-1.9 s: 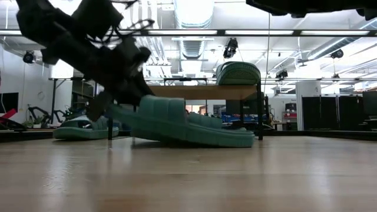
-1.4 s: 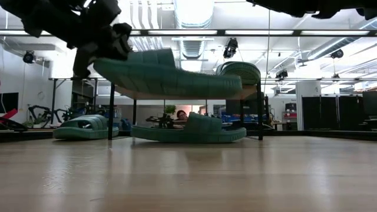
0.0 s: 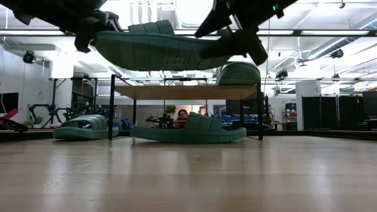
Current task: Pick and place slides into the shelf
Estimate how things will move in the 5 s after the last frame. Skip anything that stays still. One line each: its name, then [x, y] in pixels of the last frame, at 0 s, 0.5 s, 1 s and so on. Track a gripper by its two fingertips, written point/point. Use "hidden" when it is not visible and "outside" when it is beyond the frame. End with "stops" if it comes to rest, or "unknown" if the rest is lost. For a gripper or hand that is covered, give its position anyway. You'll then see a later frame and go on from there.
green slide sandal: [162, 49] [159, 39] [162, 37] [175, 33] [194, 19] [196, 16] [195, 18] [187, 18] [178, 22] [180, 37] [182, 53]
robot's left gripper: [141, 46]/[141, 46] [139, 37]/[139, 37] [139, 34]/[138, 35] outside outside/[120, 0] outside/[142, 5] outside/[155, 3] outside [157, 0]/[157, 1] [172, 25]/[172, 26] [182, 44]/[182, 46]
robot's right gripper: [201, 53]/[196, 36] [197, 46]/[196, 35] [198, 45]/[198, 42] [207, 37]/[207, 35] [223, 25]/[223, 22] [224, 25]/[224, 23] [224, 25]/[224, 23] [224, 21]/[224, 15] [246, 13]/[252, 7] [257, 4]/[264, 1] [258, 11]/[265, 7]

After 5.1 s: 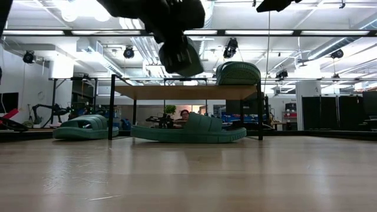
green slide sandal: [181, 57] [184, 65] [190, 70] [192, 72] [193, 73] [194, 74] stops
robot's left gripper: [182, 48]/[183, 49] [187, 59]/[187, 60] [193, 65]/[193, 66] [196, 66]/[197, 68] [198, 64]/[202, 75] [198, 59]/[204, 76] [200, 53]/[205, 70] [187, 27]/[190, 30] [148, 3]/outside [124, 4]/outside [114, 11]/[111, 6]
robot's right gripper: [258, 11]/[265, 7] [258, 12]/[265, 7] [258, 14]/[265, 9] [258, 14]/[265, 9] [258, 14]/[265, 9] [258, 14]/[265, 9] [259, 15]/[265, 10] [259, 15]/[265, 10] [245, 5]/[245, 5] [222, 10]/[226, 5] [192, 28]/[196, 21]

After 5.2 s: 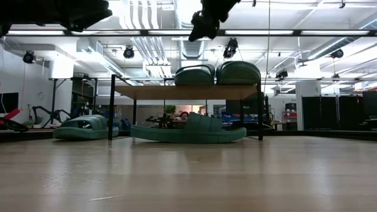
robot's right gripper: [191, 39]/[195, 32] [192, 58]/[194, 51] [198, 71]/[199, 62] [200, 68]/[200, 66] [198, 63]/[198, 63] [205, 66]/[205, 65] [205, 63]/[205, 62] [206, 66]/[206, 61] [203, 55]/[204, 50] [207, 19]/[209, 19] [222, 7]/[222, 8]

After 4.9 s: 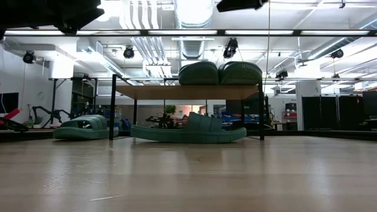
robot's left gripper: [108, 15]/[104, 9] [110, 17]/[106, 13] [118, 16]/[114, 19] [139, 25]/[135, 34] [155, 55]/[144, 69] [164, 73]/[161, 76] [175, 99]/[177, 102] [182, 115]/[186, 117] [192, 122]/[197, 124] [198, 117]/[201, 118] [199, 117]/[199, 117]
robot's right gripper: [218, 8]/[219, 9] [234, 16]/[233, 16] [233, 12]/[233, 12] [233, 13]/[233, 13] [233, 13]/[233, 13] [233, 16]/[233, 16] stops

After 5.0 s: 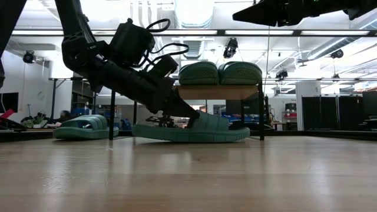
green slide sandal: [193, 130] [191, 129] [186, 127] [186, 127] [186, 127] [187, 129] [188, 131] [187, 128] [180, 105] [173, 83] [166, 66]
robot's left gripper: [199, 117]/[199, 117] [195, 119]/[195, 119] [182, 111]/[182, 111] [182, 111]/[182, 111] [181, 112]/[181, 112] [180, 112]/[179, 111] [182, 118]/[178, 115] [194, 121]/[192, 117] [193, 119]/[193, 119] [177, 77]/[177, 77] [165, 44]/[165, 44]
robot's right gripper: [233, 17]/[233, 17] [233, 17]/[233, 17] [233, 17]/[233, 17] [233, 17]/[233, 17] [233, 18]/[233, 17] [233, 18]/[233, 17] [233, 18]/[233, 17] [233, 18]/[233, 18] [233, 18]/[233, 18] [235, 25]/[234, 24] [249, 18]/[245, 12]

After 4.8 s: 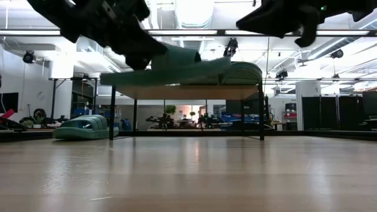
green slide sandal: [167, 68] [165, 62] [171, 44] [174, 35] [173, 34] [172, 34] [174, 28] [182, 17] [192, 8] [201, 1] [203, 3]
robot's left gripper: [166, 50]/[166, 50] [165, 43]/[165, 43] [169, 24]/[169, 24] [173, 8]/[173, 8] [173, 7]/[173, 7] [172, 9]/[172, 9] [172, 5]/[169, 2] outside outside outside outside
robot's right gripper: [238, 26]/[237, 24] [258, 20]/[248, 7] [256, 19]/[246, 2] [243, 11]/outside [231, 20]/[224, 6] [209, 29]/[206, 21] [211, 25]/[211, 23] [219, 21]/[218, 19] outside outside outside

